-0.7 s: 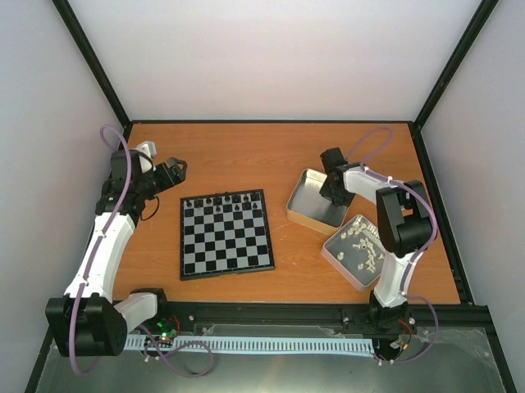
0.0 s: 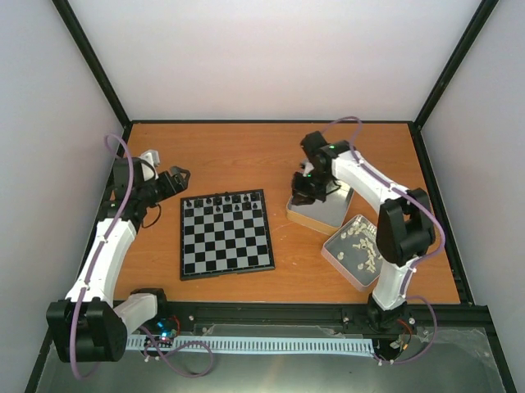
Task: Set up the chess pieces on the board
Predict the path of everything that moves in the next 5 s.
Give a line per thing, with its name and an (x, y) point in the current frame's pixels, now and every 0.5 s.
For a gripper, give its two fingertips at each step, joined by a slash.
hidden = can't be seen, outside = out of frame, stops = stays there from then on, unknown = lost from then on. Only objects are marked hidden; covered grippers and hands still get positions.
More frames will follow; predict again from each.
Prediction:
black chess pawn: hidden hidden (255, 239) (255, 239) (255, 239) hidden hidden hidden hidden hidden (198, 210)
left gripper: (190, 173)/(176, 167) (193, 180)/(178, 174) (195, 187)/(180, 180) (222, 209)/(213, 202) (256, 240)/(258, 231) (251, 240)/(259, 237) (250, 239)/(257, 237) (238, 233)/(246, 232) (200, 220)/(207, 219) (194, 214)/(200, 213) (192, 212)/(203, 211)
right gripper: (294, 201)/(299, 204) (274, 216)/(281, 219) (255, 232)/(263, 233) (271, 214)/(279, 218) (306, 188)/(309, 195) (311, 196)/(313, 204) (311, 197)/(313, 204) (311, 198)/(313, 205) stops

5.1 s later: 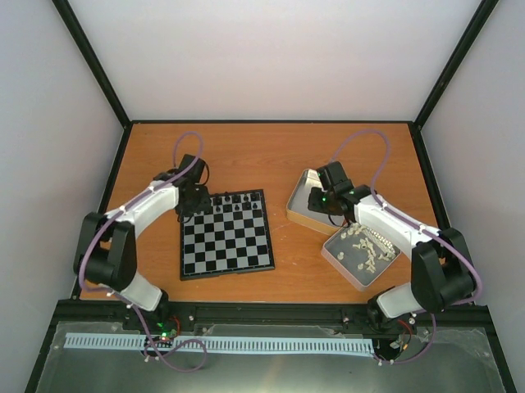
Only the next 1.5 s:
left gripper: (191, 212)/(203, 210) (183, 175)/(170, 178) (145, 194)/(115, 198) (124, 205)/(85, 210)
right gripper: (310, 201)/(313, 209) (341, 188)/(341, 201) (388, 193)/(416, 203) (414, 196)/(459, 205)

